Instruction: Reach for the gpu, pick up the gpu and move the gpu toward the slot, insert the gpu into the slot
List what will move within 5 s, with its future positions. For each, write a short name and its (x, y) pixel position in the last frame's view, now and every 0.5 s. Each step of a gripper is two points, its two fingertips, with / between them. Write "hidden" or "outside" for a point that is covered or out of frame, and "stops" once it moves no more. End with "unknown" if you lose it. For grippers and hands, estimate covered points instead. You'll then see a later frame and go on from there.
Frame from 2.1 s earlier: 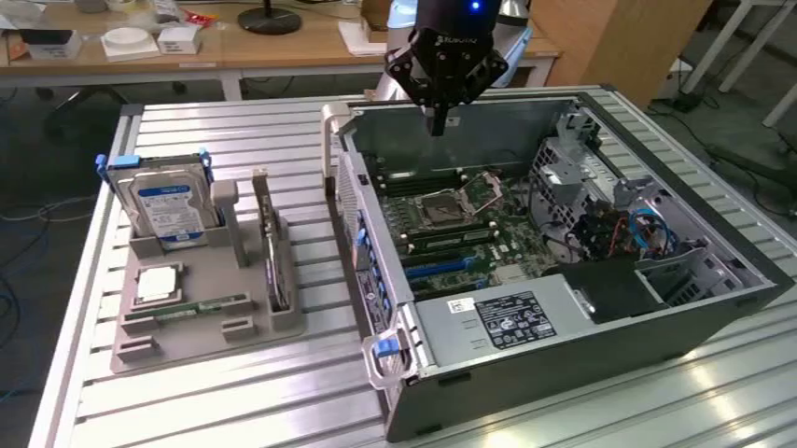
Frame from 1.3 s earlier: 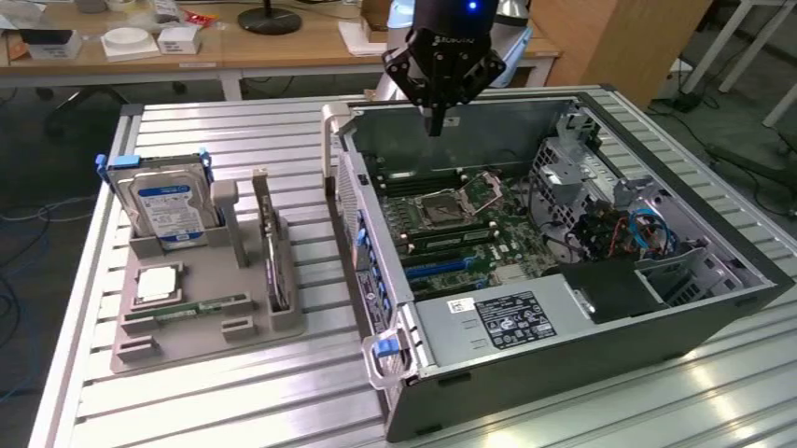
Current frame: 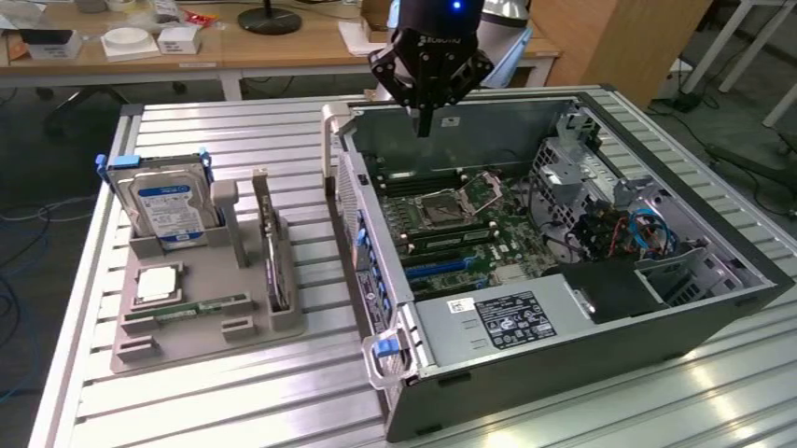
black two-finger gripper: (420, 136)/(426, 136) (416, 136)/(422, 136) (412, 137)/(418, 137) (407, 137)/(413, 137) (400, 138)/(406, 138) (395, 138)/(402, 138) (390, 138)/(396, 138) (384, 139)/(391, 139) (378, 139)/(384, 139) (369, 140)/(376, 140) (361, 141)/(367, 141)

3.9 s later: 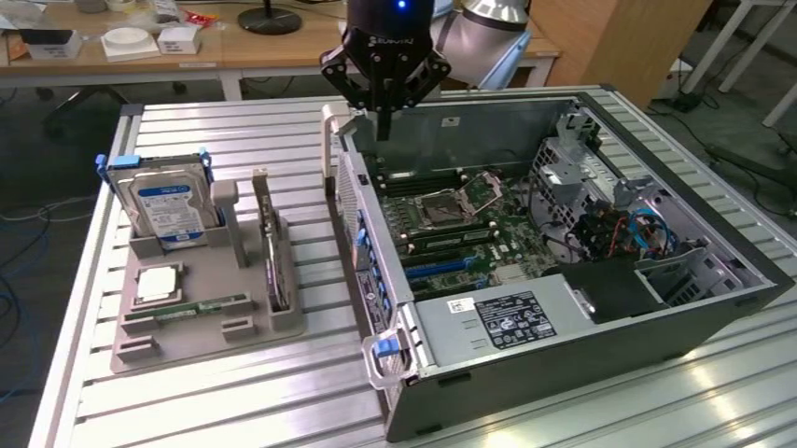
black two-finger gripper: (380, 139)/(386, 139) (371, 140)/(377, 140) (362, 141)/(369, 141) (354, 141)/(360, 141) (345, 142)/(351, 142) (336, 142)/(343, 142) (327, 143)/(335, 143) (320, 144)/(327, 144) (311, 145)/(319, 145) (302, 146)/(310, 146) (294, 147)/(301, 147)

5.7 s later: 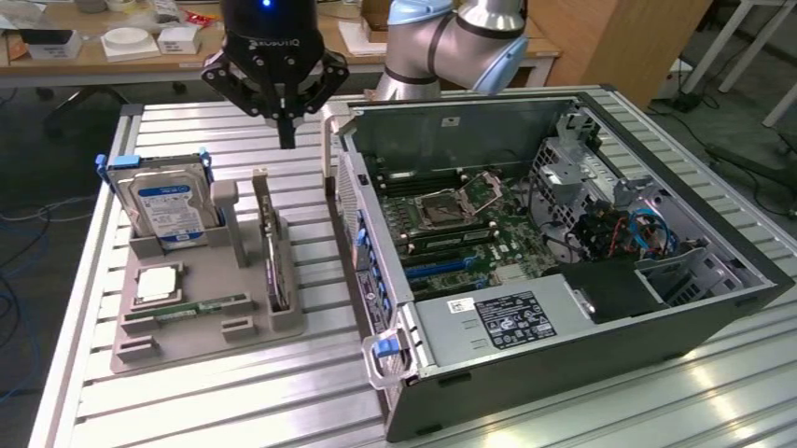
black two-finger gripper: (284, 148)/(291, 148) (274, 149)/(281, 149) (262, 150)/(269, 150) (252, 151)/(259, 151) (249, 151)/(258, 151) (247, 151)/(257, 151) (244, 152)/(255, 151) (242, 152)/(254, 151) (236, 152)/(259, 150) (230, 152)/(265, 149) (225, 152)/(270, 149)

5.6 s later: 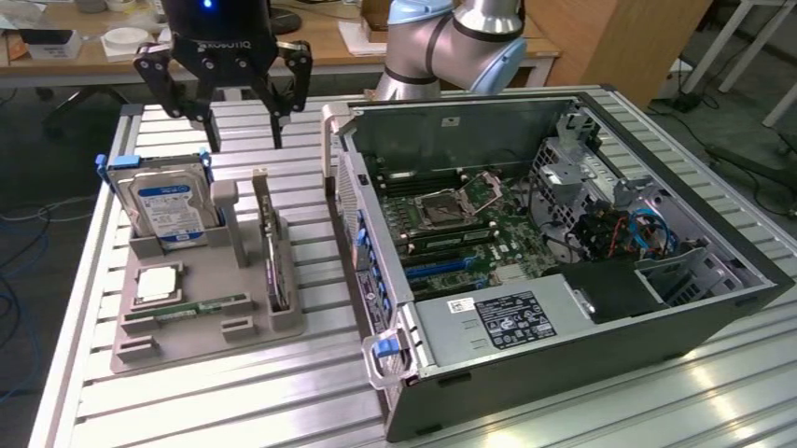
black two-finger gripper: (218, 152)/(276, 148) (219, 157)/(277, 153) (220, 165)/(278, 161) (222, 172)/(278, 166) (223, 177)/(279, 170) (224, 180)/(280, 173) (225, 184)/(280, 176) (226, 189)/(281, 181) (228, 194)/(281, 187) (229, 200)/(282, 192) (230, 205)/(283, 198)

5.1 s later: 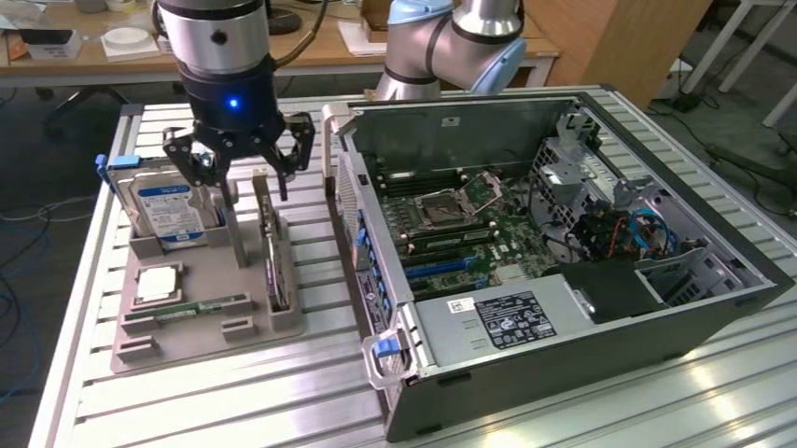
black two-finger gripper: (230, 207)/(283, 199) (231, 212)/(284, 204) (233, 218)/(284, 210) (234, 224)/(285, 215) (236, 229)/(286, 220) (237, 233)/(287, 225) (237, 238)/(287, 228) (238, 242)/(287, 232) (239, 246)/(288, 236) (240, 249)/(288, 239) (241, 252)/(289, 243)

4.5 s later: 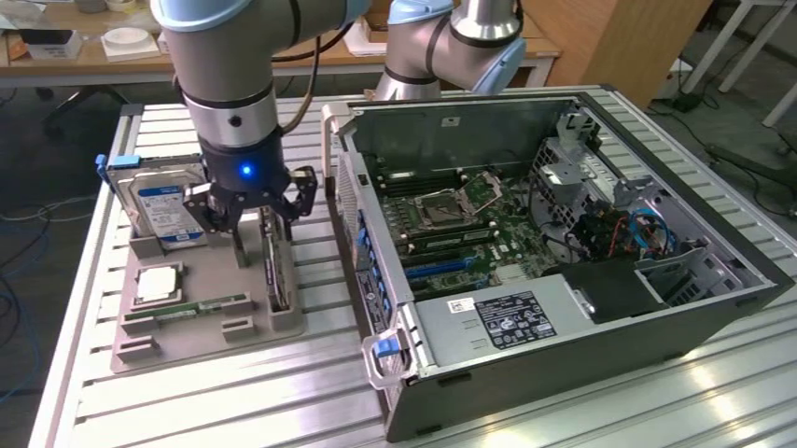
black two-finger gripper: (240, 249)/(288, 239) (241, 252)/(289, 243) (241, 255)/(289, 246) (242, 257)/(289, 248) (242, 259)/(290, 250) (243, 261)/(290, 252) stops

